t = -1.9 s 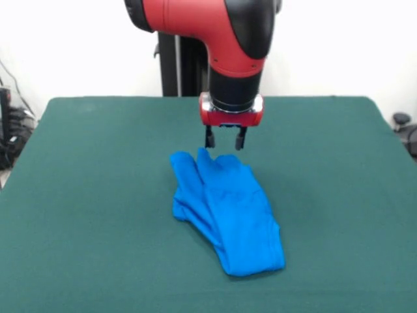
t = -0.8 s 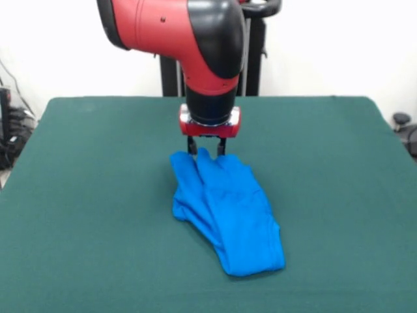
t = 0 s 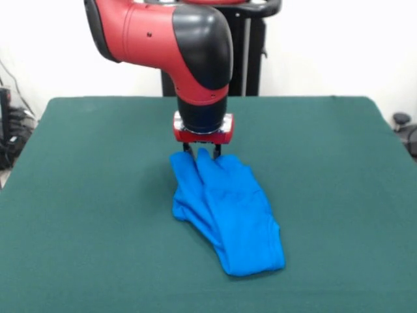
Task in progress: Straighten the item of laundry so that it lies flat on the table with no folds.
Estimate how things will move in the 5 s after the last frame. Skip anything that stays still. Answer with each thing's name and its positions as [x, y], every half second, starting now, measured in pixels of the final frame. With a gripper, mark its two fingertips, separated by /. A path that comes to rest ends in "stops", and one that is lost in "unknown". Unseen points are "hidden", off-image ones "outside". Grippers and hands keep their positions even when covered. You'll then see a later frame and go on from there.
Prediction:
gripper: [215, 162]/[194, 161] [215, 162]/[194, 161] [215, 162]/[194, 161] [215, 162]/[194, 161] [215, 162]/[195, 161] [212, 163]/[204, 162] [211, 163]/[211, 163] [211, 158]/[211, 158] [212, 145]/[212, 145] [226, 140]/[226, 140] [249, 137]/[249, 137]

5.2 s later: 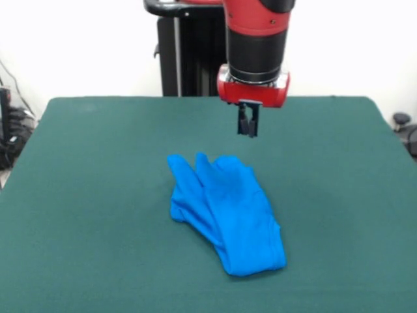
blue cloth: [229, 213] [229, 213] [229, 213] [229, 213] [229, 214] [230, 214] [231, 214] [231, 215] [231, 215] [235, 213] [248, 206]
gripper: [250, 137]/[250, 137] [252, 144]/[229, 140] [247, 147]/[223, 143] [223, 164]/[200, 159] [209, 178]/[187, 172] [213, 183]/[192, 177] [222, 185]/[201, 180] [214, 186]/[214, 186] [215, 186]/[215, 186] [231, 176]/[231, 176] [269, 158]/[269, 158]

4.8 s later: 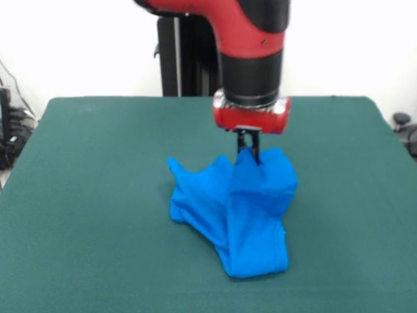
blue cloth: [241, 209] [255, 202] [255, 199] [254, 196] [268, 179] [276, 174] [279, 175] [285, 174] [294, 172] [302, 171] [302, 172]
gripper: [254, 165]/[254, 165] [283, 152]/[283, 152] [284, 149]/[284, 149] [283, 141]/[283, 141] [319, 124]/[319, 124] [338, 118]/[338, 118] [335, 124]/[335, 124] [340, 123]/[340, 123] [369, 114]/[369, 114] [376, 118]/[376, 118] [375, 119]/[375, 119]

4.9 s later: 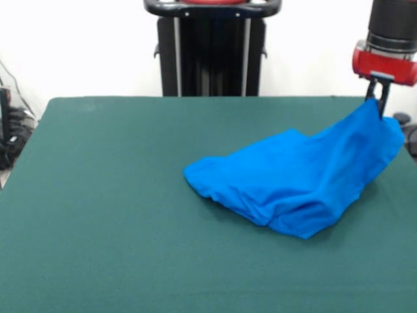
blue cloth: [302, 172] [303, 173] [310, 172] [318, 173] [322, 175] [319, 179] [315, 184] [313, 188] stops
gripper: [375, 119]/[375, 119] [376, 122]/[376, 122] [388, 122]/[388, 122] [403, 122]/[403, 122] [404, 124]/[404, 124] [394, 132]/[394, 132] [390, 137]/[389, 137] [407, 143]/[382, 133] [409, 143]/[385, 134] [396, 129]/[371, 120] [353, 111]/[331, 102]

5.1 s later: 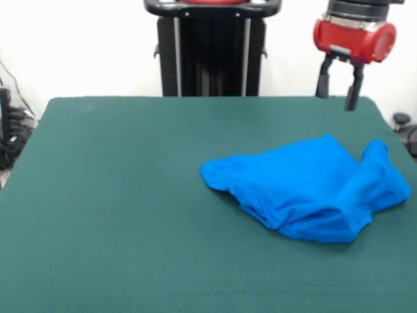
gripper: [346, 110]/[324, 101] [334, 115]/[312, 106] [318, 131]/[299, 121] [310, 142]/[292, 131] [302, 148]/[285, 136] [285, 159]/[270, 146] [286, 165]/[271, 153] [290, 167]/[274, 155] [291, 177]/[276, 165] [289, 180]/[273, 168] [289, 181]/[272, 170]

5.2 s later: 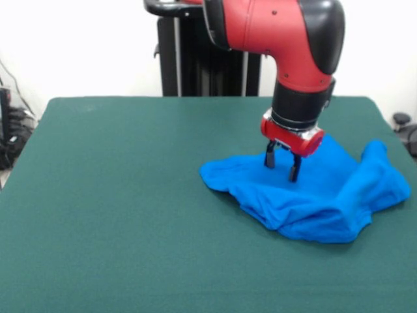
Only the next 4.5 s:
gripper: [289, 181]/[272, 170] [289, 182]/[271, 172] [288, 183]/[269, 174] [288, 183]/[269, 174] [288, 183]/[269, 174] [288, 183]/[268, 175] [287, 182]/[266, 176] stops

